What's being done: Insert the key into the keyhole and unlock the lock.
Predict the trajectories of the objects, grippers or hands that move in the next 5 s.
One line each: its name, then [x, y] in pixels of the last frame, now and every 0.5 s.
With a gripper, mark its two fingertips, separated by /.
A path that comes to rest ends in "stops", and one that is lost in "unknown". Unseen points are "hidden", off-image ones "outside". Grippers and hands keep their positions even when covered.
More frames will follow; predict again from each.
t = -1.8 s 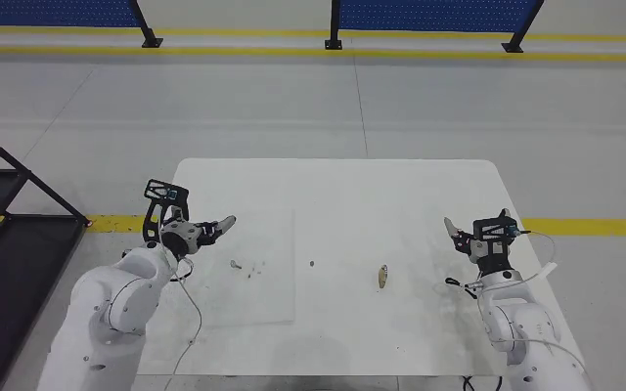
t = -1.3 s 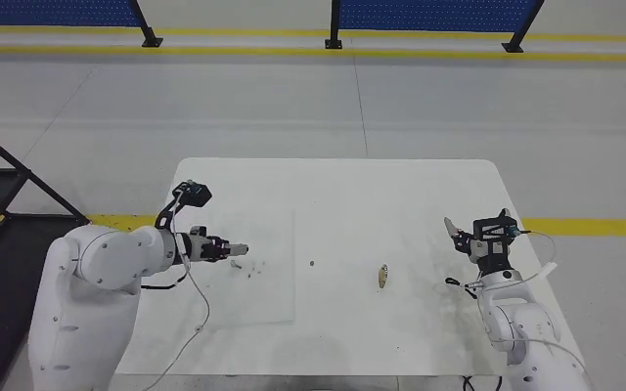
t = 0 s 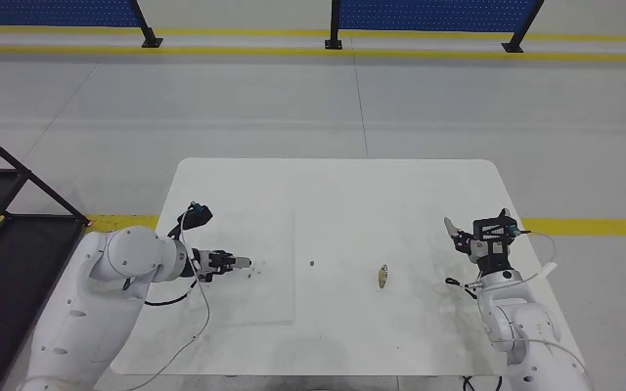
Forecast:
small silver key: hidden hidden [235, 265] [235, 265] [235, 265] [236, 265] [231, 266] [219, 262] hidden hidden hidden
transparent plastic sheet: [252, 267] [252, 267] [252, 267] [252, 267] [253, 267] [254, 268] [250, 268] [236, 266] [228, 264] stops
left gripper: [250, 263]/[226, 255] [245, 265]/[225, 256] [240, 266]/[225, 256] [239, 266]/[227, 258] [236, 265]/[231, 261] [236, 265]/[233, 262] [231, 265]/[229, 263] [219, 262]/[216, 259] [213, 258]/[210, 255] [214, 254]/[211, 253] [215, 250]/[212, 250]

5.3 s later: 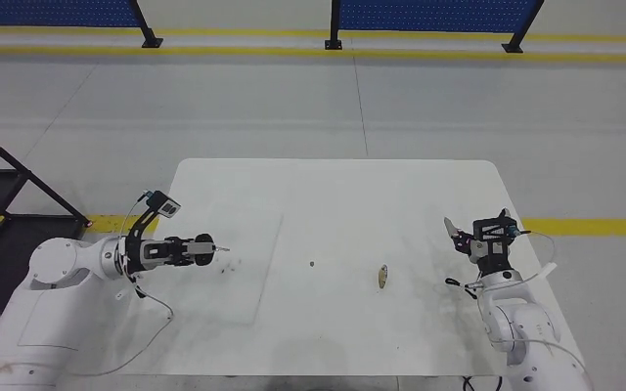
right gripper: [445, 218]/[506, 208] [424, 214]/[485, 196] [395, 222]/[453, 199] [372, 238]/[428, 212] [369, 239]/[424, 213] [361, 253]/[408, 229] [353, 270]/[395, 251] [359, 282]/[398, 264] [360, 284]/[396, 268] [366, 283]/[393, 271] [378, 280]/[385, 275]

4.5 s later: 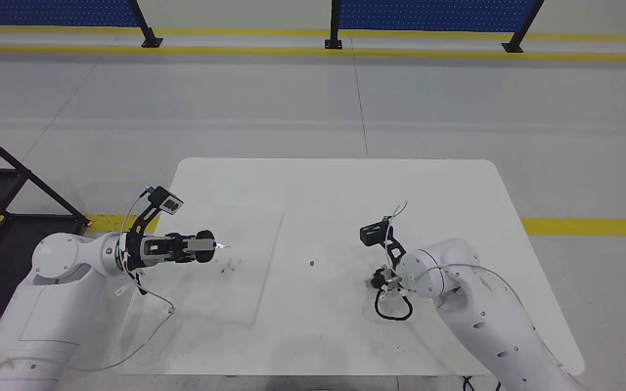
small silver key: [220, 245] [220, 245] [220, 245] [220, 245] [220, 245] [220, 245] [230, 253] [251, 250] [267, 245] [277, 242] [279, 242]
brass padlock: hidden hidden hidden [354, 254] [335, 256] [331, 251] [331, 247] [324, 238] [314, 242] stops
left gripper: [216, 244]/[214, 246] [216, 244]/[214, 246] [216, 244]/[214, 246] [216, 244]/[214, 246] [216, 244]/[214, 246] [217, 244]/[214, 246] [227, 251]/[225, 253] [248, 249]/[246, 251] [264, 245]/[262, 247] [274, 241]/[272, 243] [276, 241]/[274, 243]
right gripper: [366, 283]/[393, 271] [378, 280]/[385, 275] [378, 272]/[385, 268] [342, 251]/[349, 250] [320, 253]/[328, 250] [319, 246]/[323, 245] [320, 242]/[324, 241] [312, 232]/[317, 233] [302, 237]/[307, 238] [298, 239]/[301, 240] [298, 238]/[302, 240]

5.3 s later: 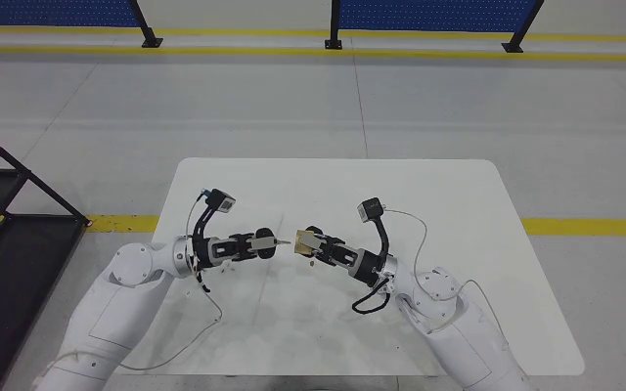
small silver key: [281, 242] [284, 242] [287, 241] [288, 242] [288, 241] [289, 241] [282, 246] [276, 251] [270, 256] [267, 249] [265, 246]
left gripper: [277, 241]/[275, 243] [280, 241]/[278, 243] [283, 240]/[281, 242] [283, 241]/[281, 243] [283, 241]/[281, 243] [285, 240]/[283, 241] [279, 246]/[277, 246] [273, 251]/[271, 250] [267, 256]/[265, 254] [265, 250]/[264, 247] [263, 247]/[263, 245]

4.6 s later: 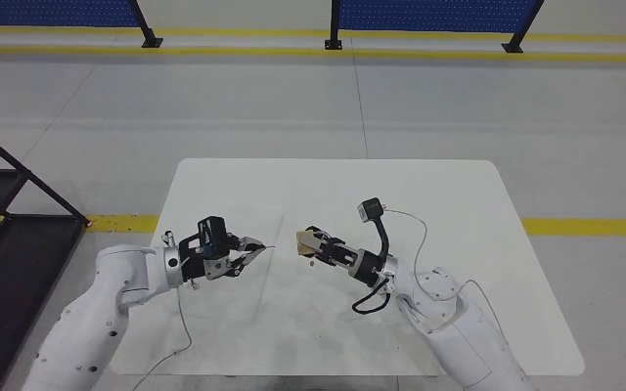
small silver key: [266, 247] [265, 246] [263, 244] [263, 243] [266, 246] [265, 256] [267, 268] [273, 275] [276, 276] stops
brass padlock: [311, 243] [311, 243] [311, 243] [311, 243] [311, 243] [311, 246] [306, 255] [302, 261] [300, 264] stops
left gripper: [265, 248]/[264, 245] [262, 247]/[262, 245] [259, 246]/[261, 245] [258, 246]/[260, 245] [261, 249]/[263, 249] [259, 259]/[261, 259] [260, 271]/[262, 271] [266, 277]/[268, 277] [269, 278]/[271, 278] stops
right gripper: [298, 238]/[302, 239] [298, 238]/[302, 239] [298, 238]/[302, 239] [298, 238]/[302, 239] [298, 238]/[302, 239] [298, 240]/[303, 243] [294, 250]/[299, 252] [289, 257]/[294, 258] [288, 261]/[292, 261] stops

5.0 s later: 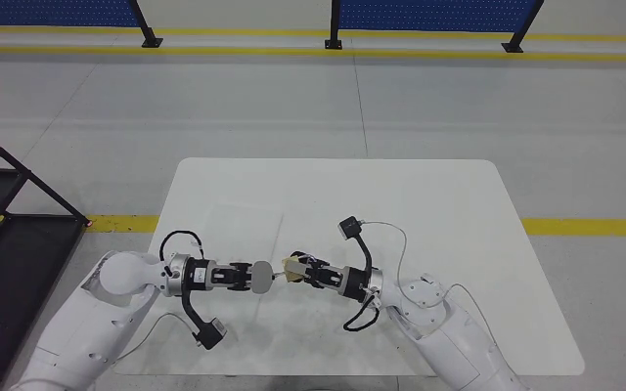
small silver key: [278, 275] [280, 272] [282, 272] [290, 260] [297, 250] stops
brass padlock: [297, 268] [296, 267] [295, 267] [305, 257] [313, 249] stops
left gripper: [271, 276]/[273, 277] [274, 274]/[277, 274] [276, 274]/[279, 274] [269, 271]/[271, 246] [263, 269]/[265, 224] [272, 259]/[268, 214] [281, 248]/[271, 204] [280, 243]/[272, 206] [282, 251]/[281, 221] [283, 253]/[284, 225] [291, 246]/[289, 229]
right gripper: [286, 265]/[290, 265] [285, 264]/[289, 264] [284, 264]/[288, 264] [292, 253]/[297, 254] [300, 243]/[305, 245] stops

